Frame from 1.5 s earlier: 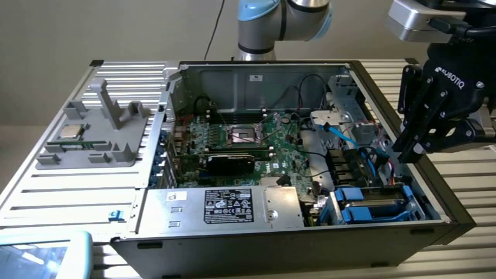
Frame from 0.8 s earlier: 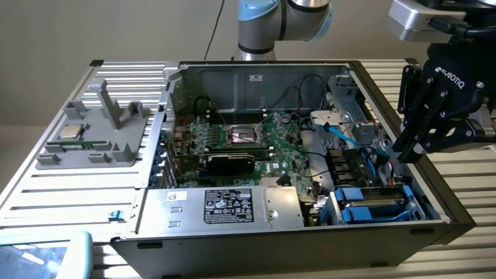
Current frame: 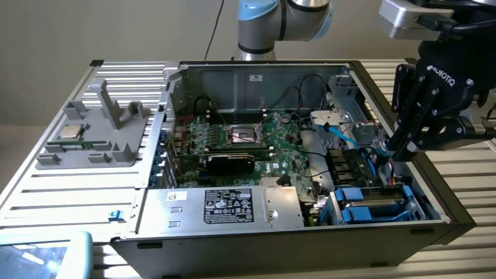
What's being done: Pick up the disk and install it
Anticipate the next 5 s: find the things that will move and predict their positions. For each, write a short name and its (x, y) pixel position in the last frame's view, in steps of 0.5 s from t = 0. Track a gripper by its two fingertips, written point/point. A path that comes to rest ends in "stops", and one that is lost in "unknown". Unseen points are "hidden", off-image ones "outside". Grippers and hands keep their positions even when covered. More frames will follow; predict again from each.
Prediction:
gripper: (395, 149)/(401, 158) (389, 145)/(394, 153) (385, 148)/(390, 156) (381, 148)/(386, 155) (377, 145)/(382, 153) (376, 147)/(381, 155) (376, 149)/(381, 156) (376, 150)/(381, 158) (375, 152)/(380, 159) (372, 153)/(377, 160) (370, 152)/(374, 159)

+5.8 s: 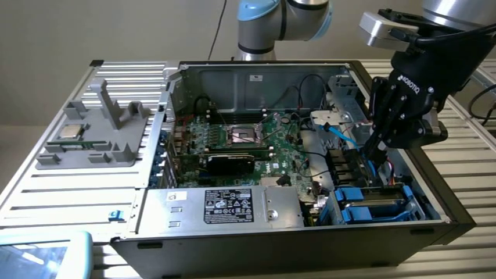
gripper: (370, 153)/(372, 157) (370, 154)/(372, 157) (370, 154)/(372, 156) (371, 152)/(373, 155) (371, 152)/(373, 154) (371, 152)/(373, 154) (373, 154)/(374, 157) (377, 162)/(379, 165) (381, 172)/(383, 175) (378, 173)/(380, 177) (378, 175)/(380, 178)

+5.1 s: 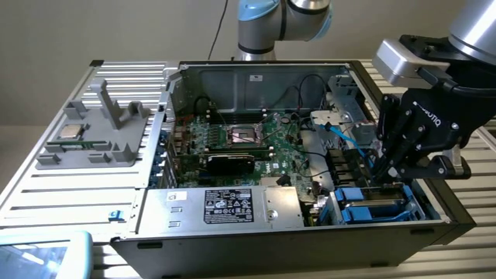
gripper: (379, 175)/(381, 179) (379, 177)/(382, 181) (378, 176)/(381, 180) (377, 176)/(379, 179) (373, 177)/(376, 180) (371, 178)/(374, 181) (370, 179)/(373, 183) (370, 180)/(373, 184) (370, 182)/(372, 186) stops

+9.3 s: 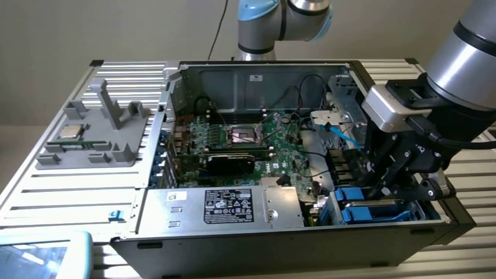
gripper: (369, 185)/(374, 193) (371, 179)/(379, 191) (376, 170)/(385, 183) (383, 163)/(392, 176) (390, 162)/(399, 174) (390, 162)/(400, 174) (390, 162)/(400, 174) (391, 162)/(400, 173) (395, 167)/(395, 168) stops

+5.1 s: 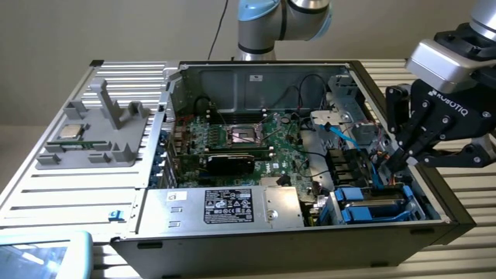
gripper: (394, 166)/(395, 167) (393, 165)/(394, 165) (393, 165)/(393, 165) (393, 165)/(393, 166) (393, 165)/(393, 165) (395, 166)/(396, 166) (397, 166)/(398, 166) (398, 165)/(399, 166) (401, 168)/(402, 168) (404, 171)/(404, 171) (404, 172)/(404, 172)

